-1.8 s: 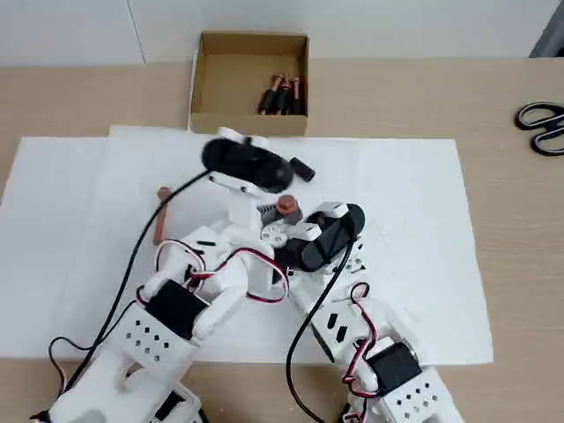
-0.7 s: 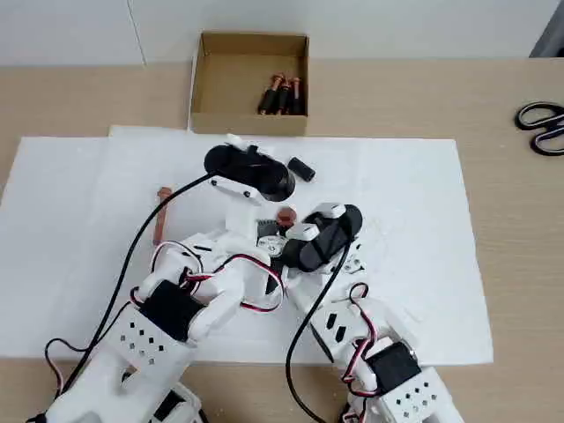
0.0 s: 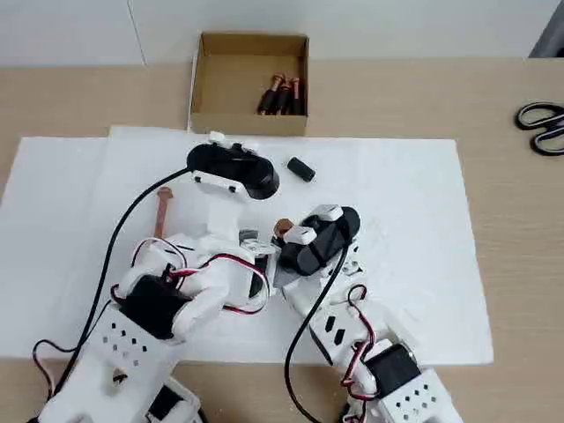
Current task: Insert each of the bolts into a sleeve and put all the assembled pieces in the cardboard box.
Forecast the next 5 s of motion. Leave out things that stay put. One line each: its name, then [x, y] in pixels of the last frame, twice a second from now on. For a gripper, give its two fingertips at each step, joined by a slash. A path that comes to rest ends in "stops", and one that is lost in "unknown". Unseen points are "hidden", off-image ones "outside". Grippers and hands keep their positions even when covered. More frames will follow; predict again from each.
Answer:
copper bolt: [284, 234] [282, 236] [294, 229] [319, 220] [328, 182] [313, 100] hidden hidden hidden [261, 102] [261, 102]
left gripper: [258, 232]/[300, 263] [253, 233]/[299, 272] [224, 234]/[285, 254] [182, 221]/[245, 227] [149, 219]/[212, 217] [128, 237]/[190, 235] [117, 244]/[178, 241] stops
right gripper: [274, 239]/[293, 231] [271, 241]/[291, 234] [285, 233]/[303, 226] [309, 225]/[328, 219] [318, 188]/[337, 181] [304, 105]/[322, 99] [274, 70]/[290, 65] [264, 74]/[283, 70] [276, 83]/[301, 78] [288, 92]/[318, 87] [306, 119]/[339, 117]

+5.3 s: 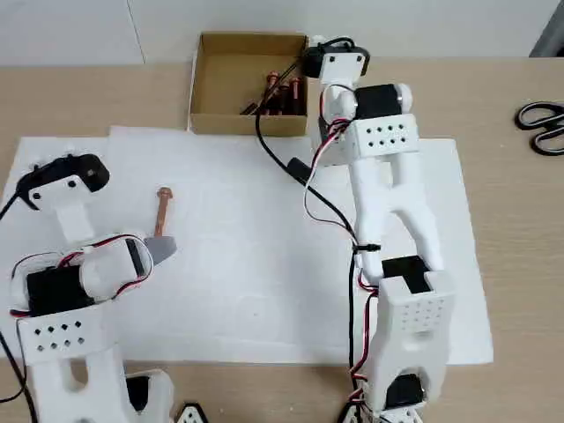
left gripper: [115, 244]/[175, 241] [115, 244]/[175, 241] [115, 244]/[175, 240] [115, 243]/[175, 240] [115, 243]/[175, 240] [115, 243]/[175, 240] [115, 243]/[175, 240] [115, 243]/[175, 240] [115, 243]/[175, 240] [115, 240]/[175, 239] [117, 233]/[175, 238]
right gripper: [319, 145]/[352, 145] [299, 163]/[331, 156] [289, 174]/[320, 162] [289, 176]/[317, 163] [293, 178]/[320, 169] [298, 182]/[325, 178] [293, 179]/[318, 174] [291, 177]/[313, 170] [294, 178]/[312, 172] [307, 177]/[323, 173] [330, 171]/[347, 168]

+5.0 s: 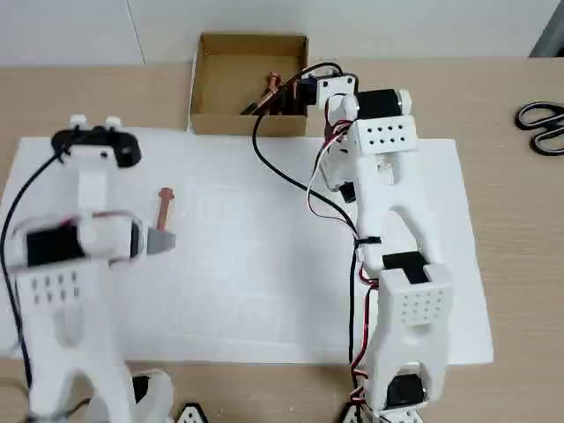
copper bolt: [162, 216] [162, 216] [159, 216] [159, 214] [158, 213] [145, 195] [142, 179] [164, 153] [213, 157] [261, 161] [310, 165]
left gripper: [117, 233]/[175, 238] [132, 207]/[179, 213] [133, 204]/[167, 209] [142, 204]/[166, 209] [151, 205]/[165, 209] [140, 185]/[152, 188] [137, 157]/[150, 159] [159, 145]/[173, 147] [208, 148]/[222, 150] [256, 152]/[272, 152] [304, 155]/[322, 154]
right gripper: [330, 171]/[347, 168] [333, 174]/[350, 171] [333, 174]/[350, 171] [333, 174]/[350, 171] [333, 174]/[350, 171] [337, 157]/[356, 152] [359, 144]/[382, 136] [363, 193]/[387, 185] [346, 208]/[369, 200] [330, 222]/[350, 214] [313, 237]/[332, 229]

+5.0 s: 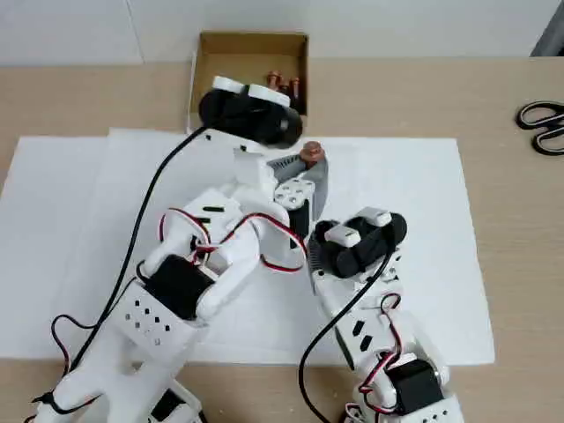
copper bolt: [310, 165] [312, 171] [315, 178] [318, 182] [321, 187] [322, 203] [323, 223] [325, 231] hidden hidden hidden
left gripper: [304, 155]/[322, 154] [307, 162]/[324, 160] [310, 168]/[327, 167] [314, 172]/[330, 171] [318, 178]/[334, 176] [318, 194]/[334, 194] [312, 207]/[336, 220] [287, 205]/[326, 231] [238, 207]/[285, 220] [190, 210]/[245, 209] [161, 211]/[220, 202]
right gripper: [313, 237]/[332, 229] [315, 237]/[334, 228] [318, 236]/[337, 228] [319, 236]/[337, 227] [319, 236]/[338, 227] [318, 236]/[337, 227] [317, 235]/[336, 227] [320, 221]/[338, 213] [323, 186]/[342, 178] [327, 150]/[345, 143] [319, 121]/[336, 115]

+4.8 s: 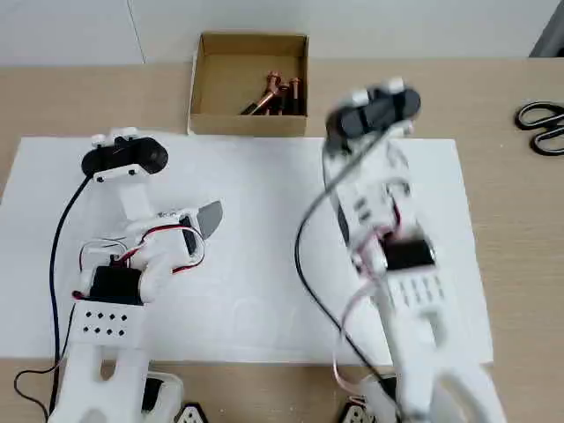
left gripper: [161, 211]/[220, 202] [161, 211]/[220, 202] [161, 211]/[220, 202] [161, 211]/[220, 202] [146, 182]/[204, 177] [136, 199]/[196, 197] [137, 200]/[198, 198] [146, 209]/[203, 206] [161, 227]/[212, 223] [159, 236]/[208, 230] [157, 246]/[204, 238]
right gripper: [330, 129]/[347, 123] [303, 108]/[319, 103] [276, 88]/[291, 83] [264, 78]/[308, 68] [264, 58]/[313, 42] [333, 81]/[394, 70] [424, 119]/[529, 106] [404, 218]/[491, 212] [363, 238]/[428, 230] [360, 251]/[424, 241] [357, 264]/[419, 253]

